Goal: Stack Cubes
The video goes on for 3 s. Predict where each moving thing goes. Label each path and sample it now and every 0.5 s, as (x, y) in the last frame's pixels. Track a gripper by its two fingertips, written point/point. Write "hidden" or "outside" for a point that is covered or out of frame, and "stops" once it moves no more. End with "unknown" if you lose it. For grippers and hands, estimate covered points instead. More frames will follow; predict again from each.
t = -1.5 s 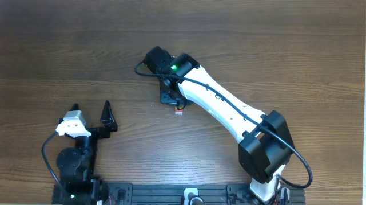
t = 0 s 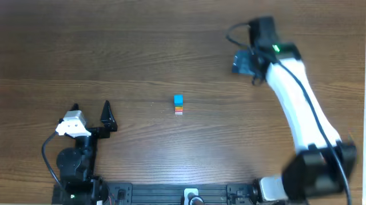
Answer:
robot's right gripper: (240, 66)/(269, 71) (258, 88)/(289, 93) (254, 106)/(285, 107) (250, 108)/(280, 108) stops

